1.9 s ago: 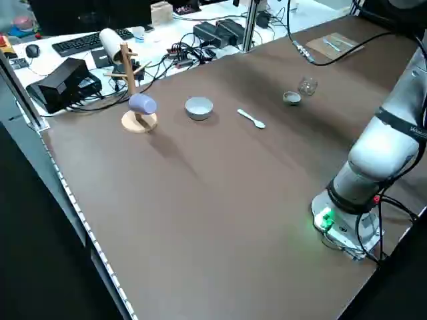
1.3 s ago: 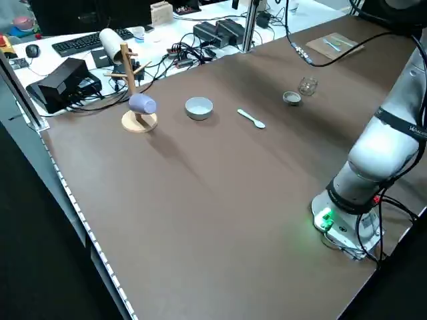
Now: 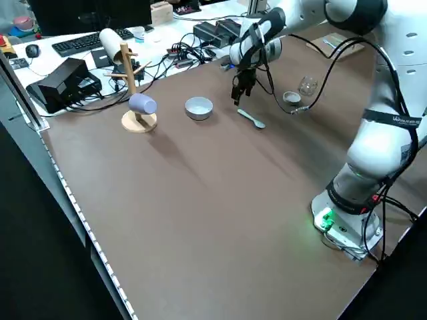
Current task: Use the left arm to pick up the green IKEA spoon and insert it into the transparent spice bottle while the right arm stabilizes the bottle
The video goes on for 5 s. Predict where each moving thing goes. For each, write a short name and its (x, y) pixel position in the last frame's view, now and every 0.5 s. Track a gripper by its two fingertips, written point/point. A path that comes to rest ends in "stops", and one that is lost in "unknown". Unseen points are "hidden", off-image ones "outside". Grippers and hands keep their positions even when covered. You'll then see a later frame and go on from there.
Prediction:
light green spoon: (252, 119) (252, 119) (252, 116) (251, 110) (251, 105) (260, 96) (270, 87) (278, 78) (286, 69) (293, 61) (297, 55)
left gripper: (236, 105)/(248, 96) (238, 114)/(249, 107) (239, 114)/(248, 107) (240, 108)/(246, 103) (241, 102)/(245, 99) (251, 93)/(254, 91) (261, 84)/(265, 82) (271, 74)/(275, 73) (279, 65)/(285, 64) (288, 55)/(294, 55) (292, 49)/(298, 48)
right gripper: outside outside outside outside (313, 72)/(330, 78) (309, 77)/(326, 83) (305, 84)/(320, 90) (303, 86)/(317, 92) (303, 87)/(315, 93) stops

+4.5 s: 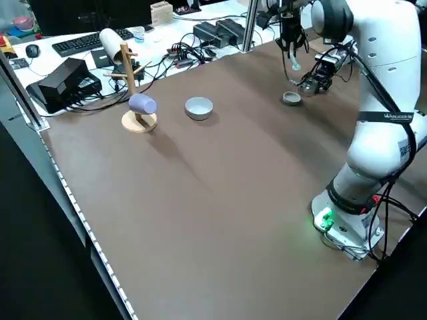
light green spoon: (294, 60) (297, 55) (300, 50) (304, 50) (307, 54) (309, 58) (309, 63) (310, 67) (310, 71) (309, 74) (309, 78)
left gripper: (288, 55)/(295, 54) (292, 49)/(298, 48) (295, 44)/(301, 41) (300, 43)/(305, 40) (306, 47)/(310, 43) (310, 51)/(313, 47) (311, 55)/(313, 51) (312, 59)/(314, 55) (312, 62)/(314, 58) (312, 66)/(314, 62) (311, 68)/(313, 63)

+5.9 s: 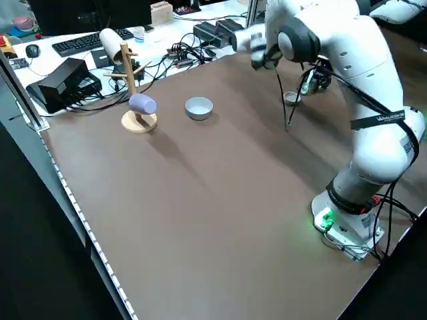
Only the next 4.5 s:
left gripper: (306, 53)/(304, 41) (295, 38)/(295, 26) (285, 23)/(287, 11) (254, 30)/(271, 24) (240, 28)/(263, 24) (238, 22)/(261, 19) (240, 20)/(261, 16) (241, 17)/(262, 14) (240, 14)/(261, 10) (239, 11)/(261, 7)
right gripper: (300, 87)/(313, 93) (303, 80)/(318, 85) (306, 73)/(323, 77) (317, 51)/(335, 54) (326, 31)/(345, 32) (330, 21)/(350, 22) outside outside outside outside

